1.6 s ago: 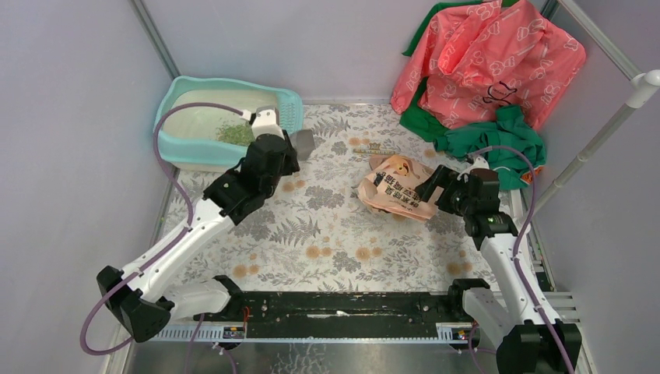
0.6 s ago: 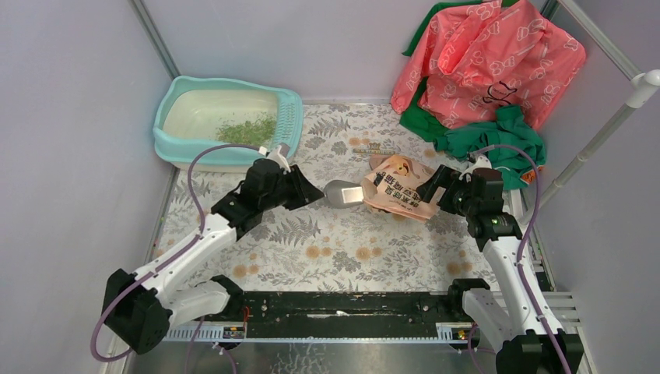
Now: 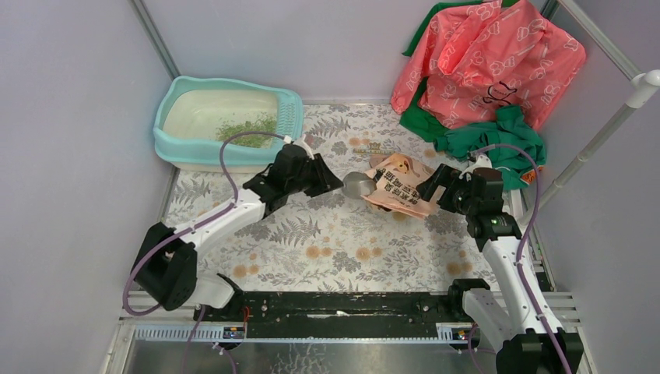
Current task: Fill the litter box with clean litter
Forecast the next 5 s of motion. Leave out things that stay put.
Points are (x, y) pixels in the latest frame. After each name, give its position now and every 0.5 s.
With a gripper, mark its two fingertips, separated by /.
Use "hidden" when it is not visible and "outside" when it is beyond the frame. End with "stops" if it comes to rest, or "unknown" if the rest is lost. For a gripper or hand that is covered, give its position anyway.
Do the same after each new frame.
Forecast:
grey metal scoop: (353, 185) (373, 186) (390, 186) (385, 191) (374, 196) (357, 199) (352, 201) (352, 201) (344, 204) (330, 200) (314, 164)
robot's left gripper: (339, 185)/(342, 183) (364, 184)/(369, 183) (376, 184)/(380, 183) (374, 192)/(376, 190) (354, 200)/(356, 198) (340, 202)/(341, 200) (336, 206)/(337, 203) (339, 204)/(339, 201) (323, 213)/(323, 210) (312, 208)/(312, 205) (295, 188)/(294, 185)

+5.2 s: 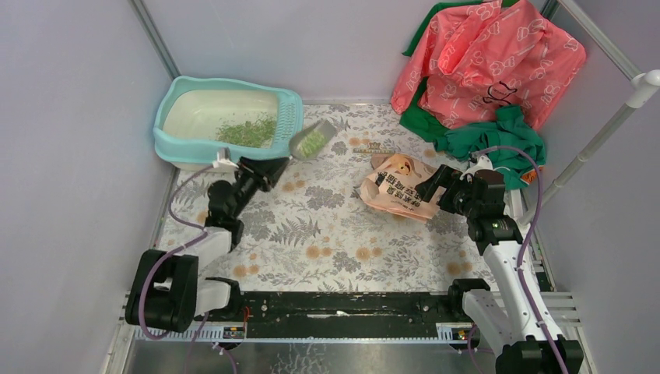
grey metal scoop: (306, 145) (258, 123) (228, 115) (210, 116) (216, 110) (309, 116) (340, 142) (337, 140) (333, 138) (334, 142) (335, 144)
robot's left gripper: (287, 159)/(287, 157) (240, 125)/(242, 122) (214, 127)/(218, 124) (209, 122)/(215, 120) (218, 115)/(224, 114) (299, 120)/(304, 119) (330, 146)/(334, 144) (323, 141)/(326, 138) (320, 148)/(328, 138) (332, 149)/(349, 137) (324, 202)/(343, 194)
robot's right gripper: (417, 187)/(440, 195) (414, 188)/(437, 195) (412, 189)/(434, 197) (411, 189)/(433, 197) (410, 190)/(432, 197) (412, 186)/(434, 193) (415, 187)/(438, 195) (417, 184)/(441, 193) (416, 191)/(441, 198) (411, 190)/(437, 192) (400, 204)/(428, 201)

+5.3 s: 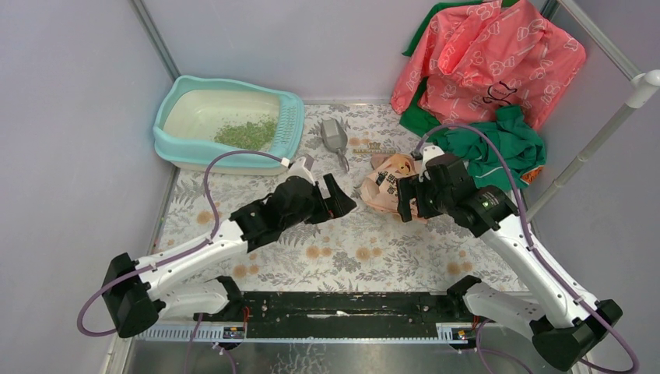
peach litter bag: (400, 188) (400, 188) (400, 187) (400, 186) (397, 187) (378, 198) (371, 204) (372, 208) (374, 213) (374, 221) (351, 232)
robot's left gripper: (332, 210)/(354, 204) (330, 212)/(354, 205) (328, 216)/(351, 208) (323, 215)/(347, 209) (306, 204)/(330, 198) (284, 191)/(307, 182) (280, 204)/(300, 201) (290, 209)/(309, 211) (301, 205)/(320, 214) (303, 203)/(325, 211) (281, 201)/(303, 204)
robot's right gripper: (399, 209)/(427, 201) (396, 221)/(422, 204) (394, 220)/(416, 201) (398, 208)/(415, 195) (414, 190)/(414, 190) (401, 167)/(401, 167) (393, 195)/(393, 195) (386, 199)/(386, 199) (377, 212)/(377, 212) (374, 222)/(374, 222) (344, 232)/(344, 232)

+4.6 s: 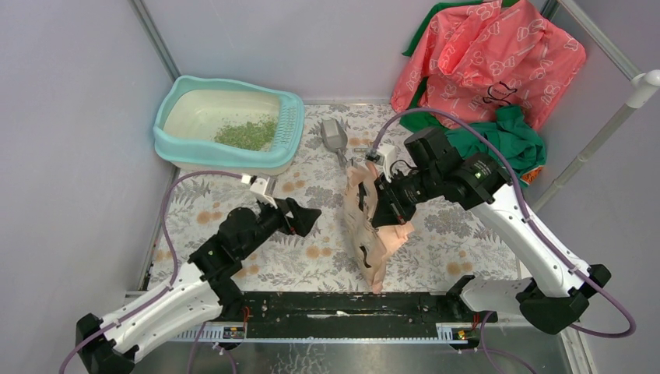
peach litter bag: (374, 223) (343, 234) (356, 228) (361, 226) (364, 226) (368, 227) (373, 227) (375, 227) (375, 226) (370, 216) (363, 208)
robot's left gripper: (300, 203)/(321, 211) (274, 202)/(296, 204) (282, 205)/(304, 205) (314, 205)/(338, 207) (317, 198)/(341, 201) (314, 203)/(338, 206) (315, 202)/(338, 205) (314, 201)/(337, 204) (313, 201)/(336, 203) (307, 194)/(330, 196) (297, 201)/(320, 202)
robot's right gripper: (372, 222)/(372, 222) (341, 233)/(341, 233) (379, 223)/(379, 223) (388, 220)/(389, 219) (379, 204)/(400, 196) (375, 176)/(391, 173) (367, 181)/(381, 180) (363, 186)/(371, 186) (363, 187)/(363, 187) (353, 168)/(353, 168) (329, 186)/(329, 186)

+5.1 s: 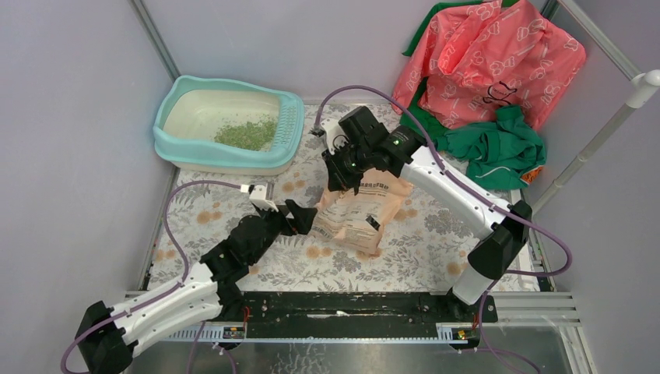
robot's left gripper: (294, 207)/(316, 209) (303, 202)/(324, 209) (314, 199)/(331, 208) (326, 205)/(327, 206) (319, 208)/(321, 209) (314, 207)/(318, 209) (294, 194)/(310, 195) (302, 183)/(316, 184) (311, 174)/(322, 176) (315, 177)/(323, 179) (321, 178)/(321, 178)
robot's right gripper: (330, 188)/(330, 188) (327, 196)/(327, 196) (327, 204)/(327, 204) (327, 205)/(329, 202) (340, 196)/(350, 182) (380, 180)/(393, 179) (383, 177)/(395, 178) (382, 178)/(393, 180) (382, 181)/(393, 183) (389, 175)/(400, 178) (389, 178)/(398, 181)

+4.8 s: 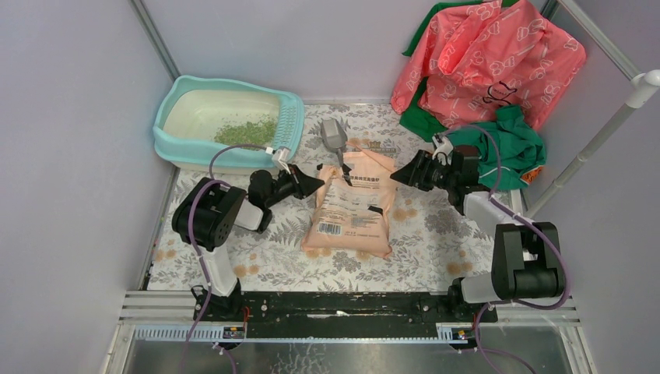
peach litter bag: (351, 205) (351, 205) (350, 204) (349, 202) (348, 201) (345, 188) (345, 192) (355, 199) (359, 206) (361, 210) (366, 215)
robot's left gripper: (321, 177)/(322, 178) (319, 178)/(319, 178) (317, 178)/(317, 178) (316, 178)/(316, 178) (313, 178)/(313, 178) (304, 171)/(304, 171) (296, 181)/(296, 181) (290, 181)/(294, 182) (303, 188)/(308, 189) (308, 198)/(314, 199) (315, 223)/(321, 222)
robot's right gripper: (391, 176)/(401, 179) (388, 180)/(396, 184) (388, 179)/(396, 184) (378, 173)/(385, 177) (379, 174)/(379, 174) (384, 165)/(384, 165) (387, 178)/(387, 178) (396, 191)/(396, 191) (399, 201)/(399, 201) (400, 206)/(400, 206) (403, 218)/(403, 218)

